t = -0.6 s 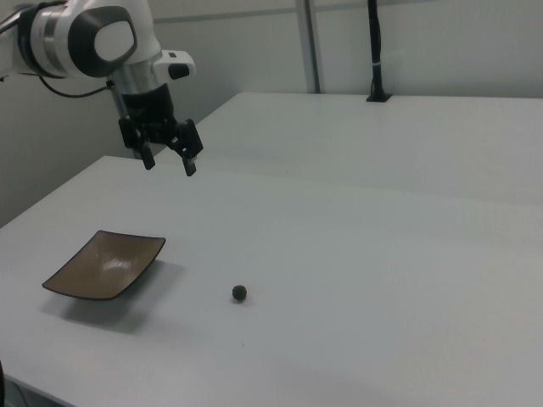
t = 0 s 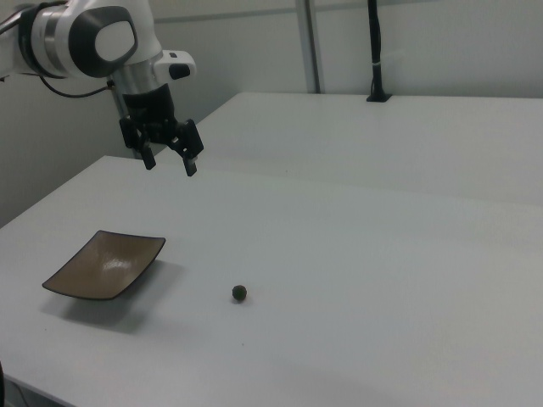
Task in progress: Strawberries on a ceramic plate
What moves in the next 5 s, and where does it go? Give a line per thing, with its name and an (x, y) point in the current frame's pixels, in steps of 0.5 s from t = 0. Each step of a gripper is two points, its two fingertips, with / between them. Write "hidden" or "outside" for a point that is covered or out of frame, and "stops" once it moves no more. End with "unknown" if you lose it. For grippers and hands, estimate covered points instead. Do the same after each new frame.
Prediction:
small dark green berry: (239, 293) (239, 293) (239, 293) (239, 293) (239, 293) (239, 293) (239, 293) (239, 293) (235, 285) (225, 267) (200, 250)
gripper: (191, 175)/(154, 169) (191, 175)/(154, 170) (199, 180)/(154, 184) (202, 192)/(157, 196) (224, 223)/(180, 226) (240, 250)/(198, 254) (252, 271)/(211, 276) (258, 287)/(220, 294) (250, 296)/(233, 299) (245, 292)/(231, 294) (213, 242)/(198, 244)

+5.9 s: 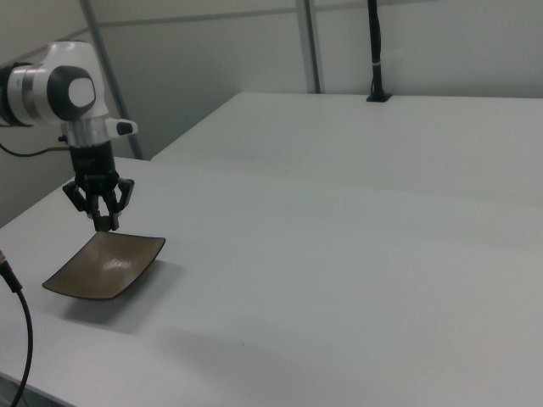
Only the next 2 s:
small dark green berry: (105, 224) (105, 247) (105, 259) (106, 263) (107, 268)
gripper: (115, 230)/(101, 230) (109, 253)/(98, 252) (112, 271)/(100, 269) (122, 260)/(93, 256) (135, 207)/(106, 200)

